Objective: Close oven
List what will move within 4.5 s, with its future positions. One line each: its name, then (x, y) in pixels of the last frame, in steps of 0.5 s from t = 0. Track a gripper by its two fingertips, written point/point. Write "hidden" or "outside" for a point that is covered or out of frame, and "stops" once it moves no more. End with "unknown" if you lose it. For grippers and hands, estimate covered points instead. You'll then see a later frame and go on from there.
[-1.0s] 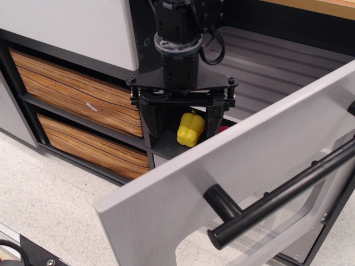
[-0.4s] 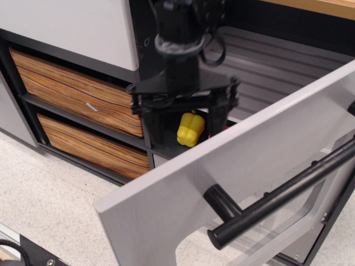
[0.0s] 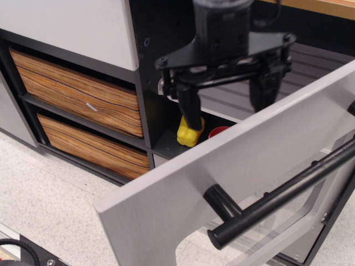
gray oven door with window and black handle: (251, 198) (251, 198) (251, 198) (247, 191) (226, 154) (225, 144) (223, 134) (225, 122) (239, 99) (240, 98)
black robot gripper: (195, 130)/(262, 114) (251, 148)/(308, 128) (307, 165)/(354, 141) (270, 162)/(340, 139) (215, 87)/(282, 58) (223, 113)/(288, 93) (231, 140)/(294, 129) (232, 154)/(292, 149) (206, 119)/(261, 109) (209, 118)/(264, 109)

